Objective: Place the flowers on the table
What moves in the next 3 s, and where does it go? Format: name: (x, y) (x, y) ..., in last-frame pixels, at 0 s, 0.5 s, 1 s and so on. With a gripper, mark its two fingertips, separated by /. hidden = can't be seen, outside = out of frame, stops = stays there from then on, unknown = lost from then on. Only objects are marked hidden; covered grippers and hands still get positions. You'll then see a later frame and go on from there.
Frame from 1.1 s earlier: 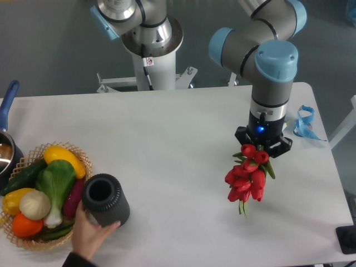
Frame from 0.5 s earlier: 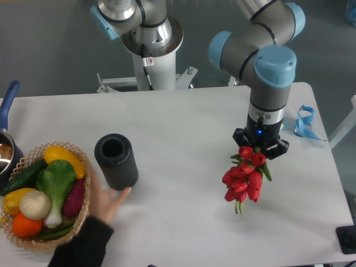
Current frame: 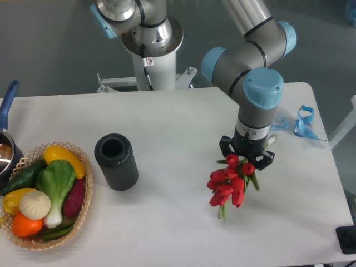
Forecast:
bouquet of red tulips: (235, 179) (254, 210) (259, 212) stops
gripper: (252, 172)/(232, 165) (256, 172)/(226, 160) stops

